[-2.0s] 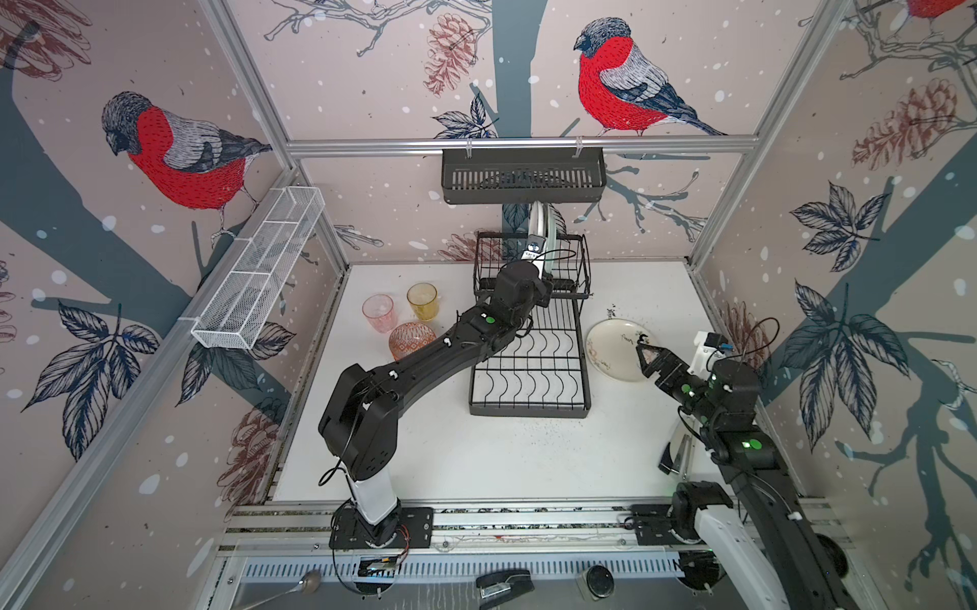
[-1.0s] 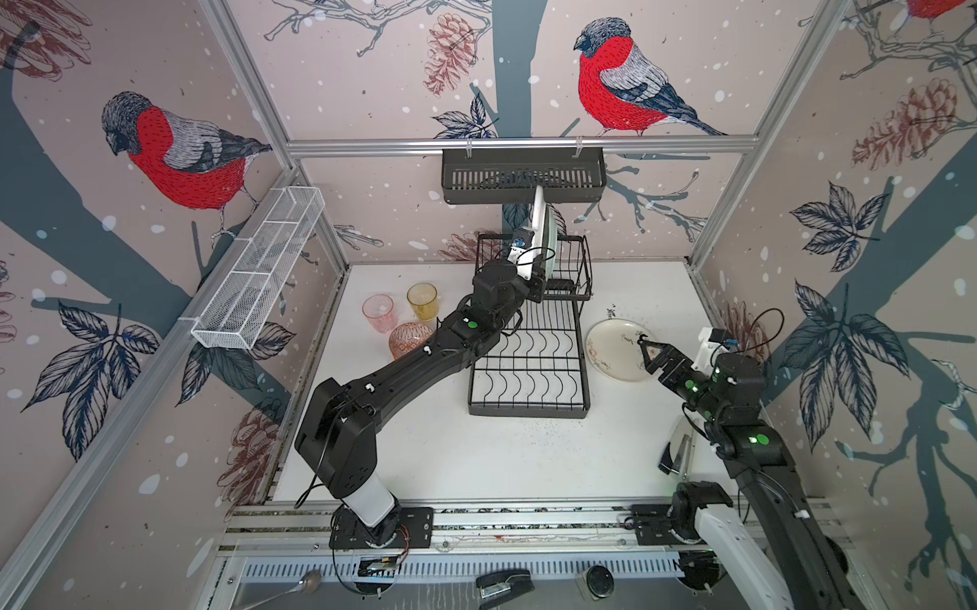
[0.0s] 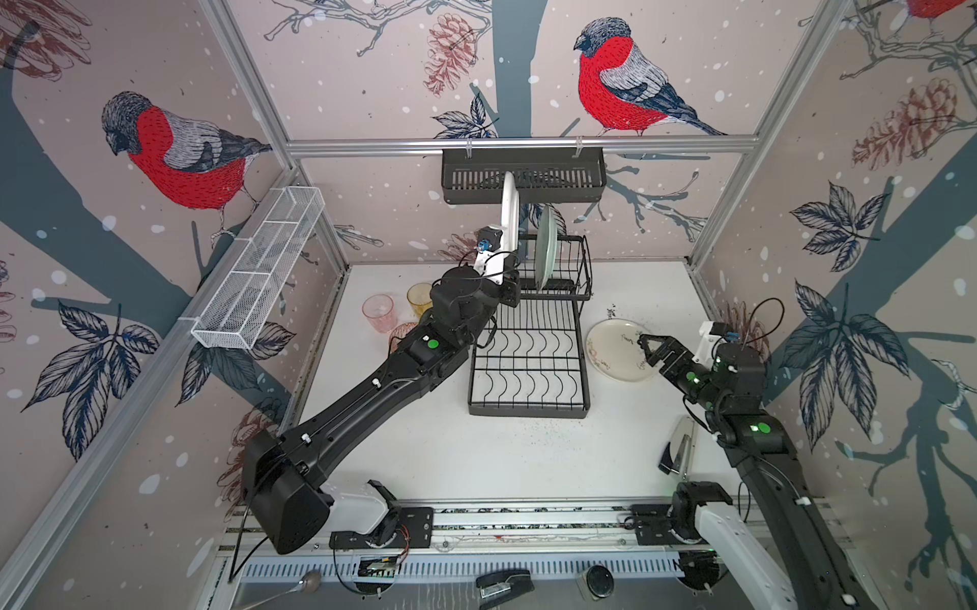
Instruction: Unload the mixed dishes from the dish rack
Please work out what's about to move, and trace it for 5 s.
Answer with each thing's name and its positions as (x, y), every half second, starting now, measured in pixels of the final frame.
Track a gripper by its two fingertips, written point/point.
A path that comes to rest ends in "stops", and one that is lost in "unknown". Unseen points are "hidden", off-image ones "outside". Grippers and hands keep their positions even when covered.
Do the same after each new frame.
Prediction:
white plate with watermelon pattern: (508, 220) (506, 228) (512, 253) (526, 293) (550, 328) (569, 345) (594, 348) (608, 349) (616, 349) stops
robot's left gripper: (511, 250)/(516, 251) (513, 262)/(518, 264) (511, 284)/(517, 287) (521, 325)/(525, 328) (541, 354)/(545, 358) (560, 368)/(563, 372) (582, 372)/(585, 376) (599, 380)/(603, 384) (607, 373)/(610, 377) (610, 371)/(613, 376) (612, 366)/(618, 378)
robot's right gripper: (645, 337)/(667, 355) (646, 330)/(667, 348) (642, 331)/(662, 347) (636, 328)/(652, 345) (635, 319)/(648, 336) (632, 322)/(647, 342) (630, 324)/(646, 345) (631, 322)/(647, 343) (627, 328)/(642, 345) (629, 340)/(633, 346) (634, 345)/(636, 348)

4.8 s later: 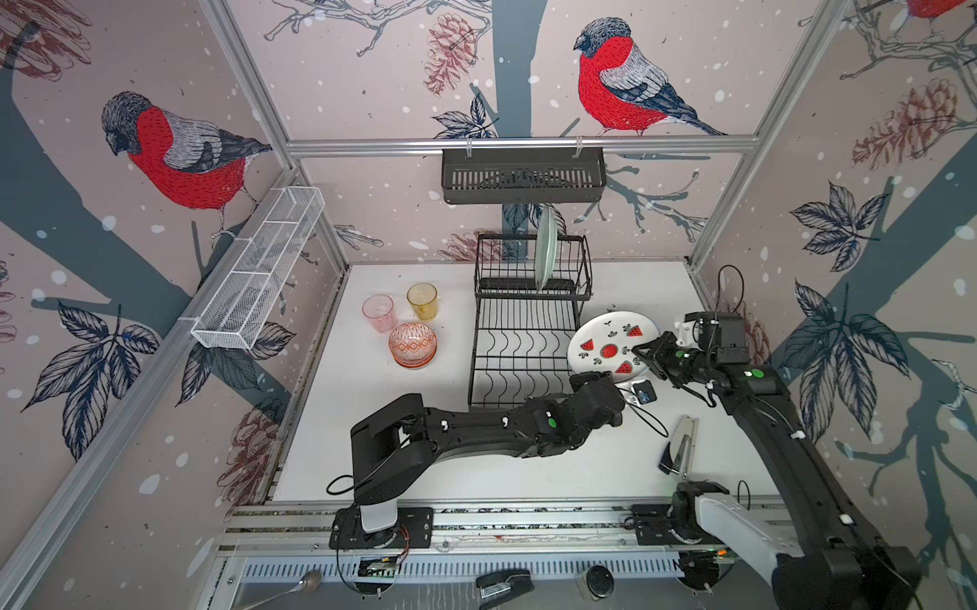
white plate with watermelon pattern: (614, 346) (623, 344) (631, 342) (647, 344) (650, 351) (642, 353) (627, 351) stops
robot's left gripper: (610, 373)/(612, 378) (604, 346)/(631, 382) (600, 345)/(631, 380) (597, 343)/(630, 379) (597, 343)/(631, 377) (600, 343)/(635, 377) (601, 344)/(636, 378) (601, 344)/(636, 378) (603, 343)/(639, 377) (588, 315)/(626, 344) (565, 282)/(608, 304)
robot's right gripper: (633, 347)/(635, 350) (636, 342)/(639, 345) (649, 340)/(651, 343) (673, 347)/(675, 350) (669, 352)/(671, 355) (663, 352)/(666, 356) (661, 353)/(668, 363) (654, 350)/(666, 365) (648, 334)/(666, 352) (636, 325)/(656, 339) (630, 324)/(651, 333)

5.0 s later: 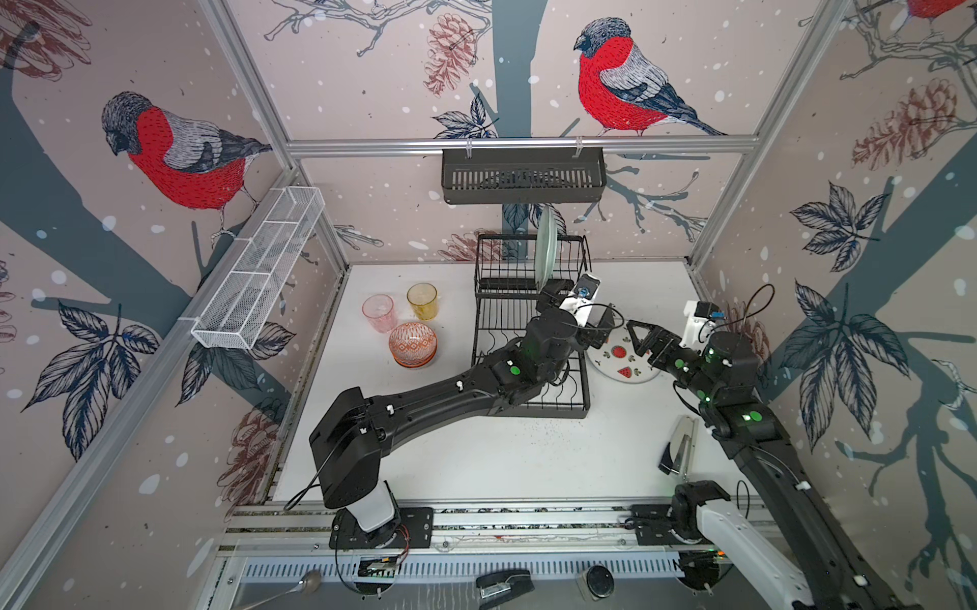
robot's left gripper: (565, 282)/(608, 304) (535, 248)/(579, 261) (529, 246)/(569, 257) (530, 252)/(557, 259) (532, 252)/(549, 257) (531, 251)/(545, 255) (534, 249)/(543, 251) stops
robot's right gripper: (630, 324)/(651, 333) (630, 331)/(653, 338) (632, 339)/(657, 347) stops

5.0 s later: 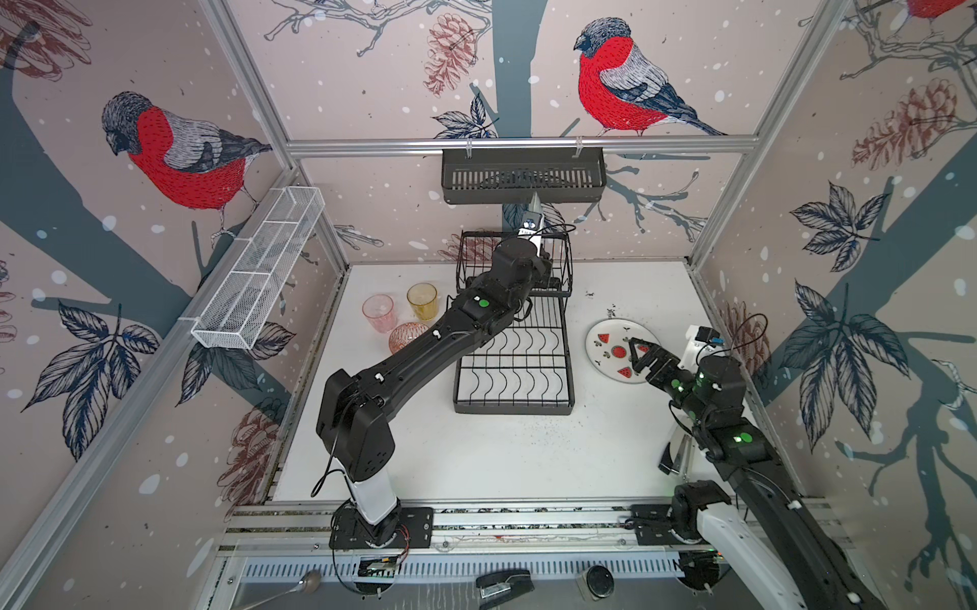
pale green plate: (533, 235) (536, 231) (547, 244) (553, 274) (558, 305) (572, 327) (591, 335) (606, 341) stops
robot's left gripper: (532, 243)/(540, 245) (531, 241)/(539, 243) (551, 260)/(559, 264) (545, 291)/(553, 296) (544, 318)/(551, 323) (571, 347)/(577, 353) (591, 357)/(596, 364) (606, 357)/(610, 364) (614, 356)/(617, 363) (612, 358)/(615, 365) (611, 350)/(623, 369)
robot's right gripper: (633, 340)/(658, 354) (632, 339)/(657, 353) (633, 326)/(658, 342) (635, 325)/(657, 343) (638, 322)/(657, 340) (638, 321)/(655, 339) (636, 322)/(651, 341) (632, 324)/(648, 342) (626, 331)/(637, 344) stops

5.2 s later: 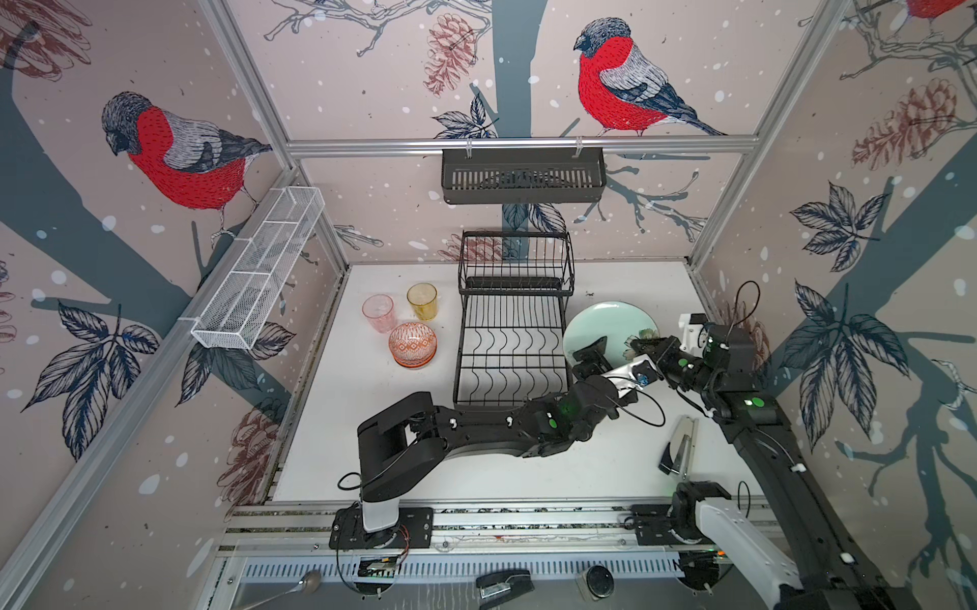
pale green plate: (609, 339) (615, 334) (621, 325) (636, 334) (640, 343) (640, 351) (636, 353) (630, 355) (623, 345) stops
robot's left gripper: (606, 338)/(631, 371) (604, 336)/(631, 370) (598, 329)/(627, 365) (545, 302)/(588, 327) (516, 309)/(561, 330) (488, 314)/(534, 330) (476, 316)/(522, 329) (469, 316)/(514, 328) (462, 316)/(506, 325) (403, 315)/(446, 310) (368, 330)/(409, 319)
robot's right gripper: (633, 341)/(635, 344) (639, 341)/(641, 344) (645, 333)/(646, 336) (658, 338)/(660, 341) (665, 341)/(667, 344) (660, 354)/(662, 357) (657, 353)/(659, 356) (652, 350)/(663, 364) (645, 341)/(666, 364) (640, 324)/(666, 340) (658, 319)/(691, 334)

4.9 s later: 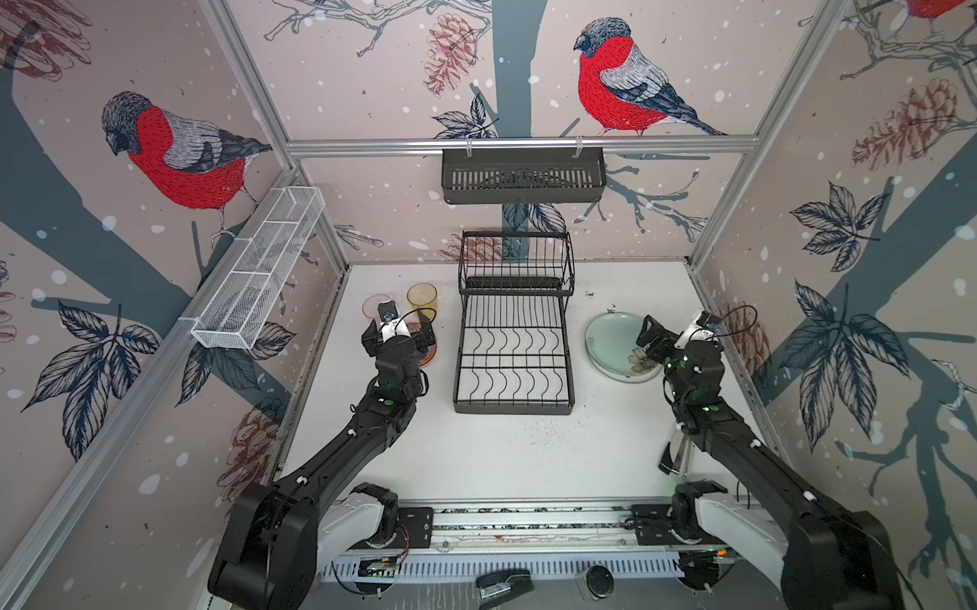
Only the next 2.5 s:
robot's left gripper: (375, 321)/(416, 311) (359, 346)/(398, 334) (357, 352)/(395, 339) (356, 350)/(394, 337) (361, 350)/(398, 338) (365, 353)/(403, 343)
robot's right gripper: (650, 316)/(681, 330) (670, 327)/(706, 345) (686, 334)/(723, 355) (686, 337)/(723, 359) (682, 334)/(719, 354) (669, 336)/(706, 350)

